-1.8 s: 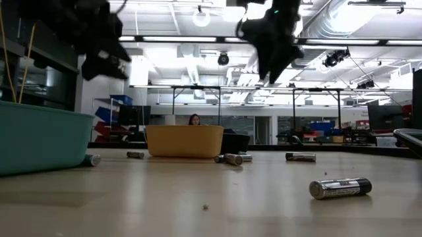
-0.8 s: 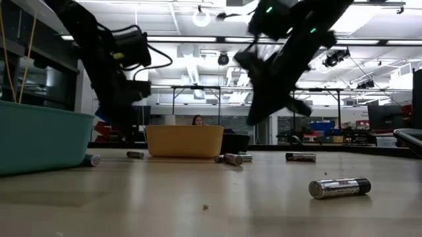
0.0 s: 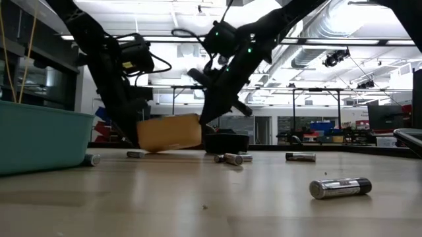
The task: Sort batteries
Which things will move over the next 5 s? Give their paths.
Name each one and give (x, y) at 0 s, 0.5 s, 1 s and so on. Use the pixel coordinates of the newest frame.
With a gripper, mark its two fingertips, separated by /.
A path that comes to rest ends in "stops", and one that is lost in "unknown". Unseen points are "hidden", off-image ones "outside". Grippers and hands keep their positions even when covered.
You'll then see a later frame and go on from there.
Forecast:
yellow plastic basket: (169, 133) (166, 141) stops
green plastic basket: (33, 138) (33, 138) (33, 138) (33, 138) (33, 138) (33, 138) (33, 138) (33, 138) (38, 139) (47, 139) (51, 139)
silver and black battery: (135, 155) (135, 155) (135, 155) (135, 155) (125, 105) (117, 66) hidden hidden hidden hidden hidden
silver and black battery: (89, 160) (89, 160) (89, 160) (89, 160) (89, 160) (90, 160) (94, 159) (103, 158) (117, 158) (127, 157) (131, 157)
robot's left gripper: (137, 144)/(137, 144) (127, 129)/(127, 129) (121, 107)/(120, 106) (140, 144)/(125, 148) (124, 157)/(123, 157) (92, 59)/(91, 59) (50, 96)/(34, 87) (61, 108)/(59, 107) (60, 137)/(60, 137) (71, 133)/(71, 133) (106, 96)/(106, 96)
robot's right gripper: (201, 124)/(201, 124) (202, 116)/(202, 116) (253, 104)/(253, 104) (268, 91)/(268, 91) (270, 87)/(270, 87) (260, 87)/(260, 87) (256, 87)/(256, 87) stops

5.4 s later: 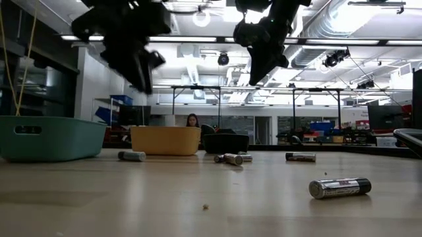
silver and black battery: (132, 157) (133, 157) (135, 103) hidden hidden hidden hidden hidden hidden hidden hidden
silver and black battery: (242, 155) (242, 155) (242, 155) (242, 155) (242, 155) (242, 155) (242, 155) (178, 113) (100, 79) hidden hidden
robot's left gripper: (148, 94)/(142, 92) (139, 156)/(121, 161) (157, 114)/(156, 114) (62, 86)/(62, 85) (70, 108)/(75, 99) (88, 106)/(97, 95) (101, 101)/(107, 87) (136, 35)/(142, 20) (132, 16)/outside stops
robot's right gripper: (252, 86)/(252, 86) (250, 85)/(250, 85) (249, 84)/(249, 84) (246, 83)/(246, 83) (244, 78)/(244, 78) (243, 133)/(251, 134) (236, 165)/(251, 166) (187, 117)/(189, 118) (99, 78)/(102, 82) (98, 86)/(109, 97) (227, 119)/(231, 120)

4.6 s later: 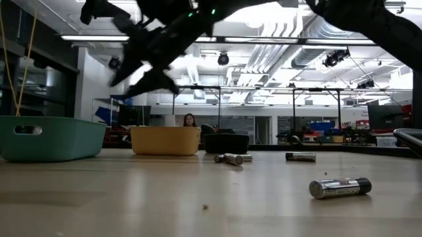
green plastic basket: (51, 139) (51, 139) (51, 139) (51, 139) (71, 139) (121, 140) (185, 141) stops
silver and black battery: (301, 157) (301, 157) (301, 157) (295, 157) (259, 125) (250, 96) (258, 81) (206, 71) hidden hidden hidden
robot's left gripper: (131, 16)/outside (131, 17)/(138, 0) (130, 18)/(138, 2) (70, 83)/(84, 73) (67, 131)/(68, 130) (147, 144)/(147, 144) (216, 114)/(216, 114) (150, 42)/(150, 42) (140, 32)/(140, 32) (145, 38)/(145, 38) (145, 37)/(145, 37)
robot's right gripper: (112, 87)/(123, 97) (253, 122)/(257, 123) (304, 154)/(305, 153) (299, 161)/(299, 161) (258, 131)/(259, 132) (252, 101)/(253, 101) (261, 84)/(262, 85) (206, 72)/(208, 77) (247, 95)/(249, 102) (251, 147)/(245, 145) (255, 167)/(254, 166)

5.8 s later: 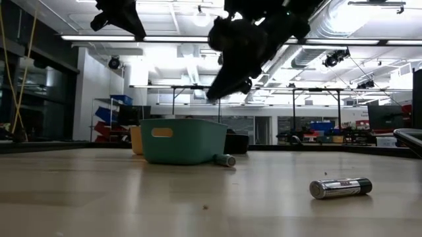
green plastic basket: (183, 141) (183, 141) (171, 141) (164, 141) stops
silver and black battery: (222, 158) (222, 158) (222, 158) (222, 158) (222, 158) (222, 158) (194, 109) hidden hidden hidden hidden
silver and black battery: (224, 160) (224, 160) (224, 160) (224, 160) (224, 160) (224, 160) (224, 160) (224, 160) (224, 160) (235, 159) (218, 128)
robot's left gripper: (145, 37)/(145, 37) (143, 43)/(143, 43) (125, 93)/(125, 93) (122, 95)/(122, 95) (120, 96)/(120, 96) (120, 96)/(120, 96) (121, 95)/(121, 95) (121, 95)/(121, 95) (122, 96)/(122, 96) (130, 93)/(130, 93) (130, 94)/(130, 94)
robot's right gripper: (209, 97)/(210, 99) (257, 110)/(255, 114) (232, 140)/(232, 140) (218, 122)/(218, 123) (233, 151)/(223, 149) (242, 169)/(241, 168) (218, 114)/(218, 115) (194, 97)/(196, 103) (218, 110)/(230, 118) (220, 163)/(238, 165) (247, 138)/(249, 138)

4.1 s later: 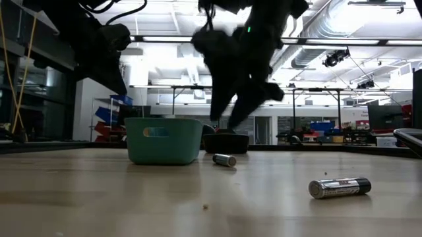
green plastic basket: (164, 141) (164, 141) (164, 141) (164, 141) (164, 141) (164, 141) (164, 141) (164, 141) (169, 141) (194, 141) (219, 141)
silver and black battery: (224, 160) (238, 159) (207, 115) hidden hidden hidden hidden hidden hidden hidden hidden
silver and black battery: (340, 188) (340, 188) (340, 188) (340, 188) (340, 188) (339, 188) (315, 172) (243, 115) hidden hidden hidden
robot's left gripper: (125, 95)/(125, 95) (130, 93)/(130, 93) (131, 95)/(131, 95) (137, 94)/(137, 94) (138, 94)/(138, 94) (137, 95)/(137, 95) (137, 95)/(137, 95) (141, 92)/(141, 92) (137, 93)/(137, 93) (109, 133)/(109, 133) (175, 155)/(175, 155)
robot's right gripper: (216, 119)/(231, 127) (226, 169)/(244, 170) (231, 122)/(232, 122) (181, 93)/(192, 103) (325, 88)/(305, 103) (383, 131)/(324, 138) (338, 205)/(326, 199) (237, 110)/(237, 110) (190, 97)/(194, 101) (241, 96)/(242, 98) (267, 55)/(270, 58)

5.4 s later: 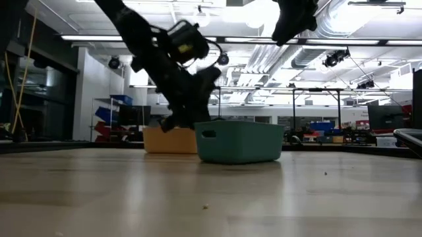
yellow plastic basket: (174, 140) (174, 140) (174, 141) (167, 141) (154, 140) (152, 140) (152, 140) (164, 141) (170, 141) stops
robot's left gripper: (216, 138)/(216, 138) (178, 89)/(178, 89) (168, 140)/(168, 140) (156, 139)/(156, 139) (145, 127)/(145, 127) (144, 98)/(144, 98) (121, 151)/(121, 151) (161, 157)/(161, 157) (162, 152)/(162, 152) (150, 141)/(150, 141) (146, 29)/(146, 29)
robot's right gripper: (274, 43)/(278, 47) (279, 86)/(283, 94) (265, 76)/(270, 86) (263, 75)/(269, 85) (271, 77)/(276, 87) (316, 96)/(319, 105) (293, 152)/(298, 153) (264, 143)/(270, 145) (255, 139)/(259, 140) (273, 129)/(275, 130) (278, 77)/(283, 83)

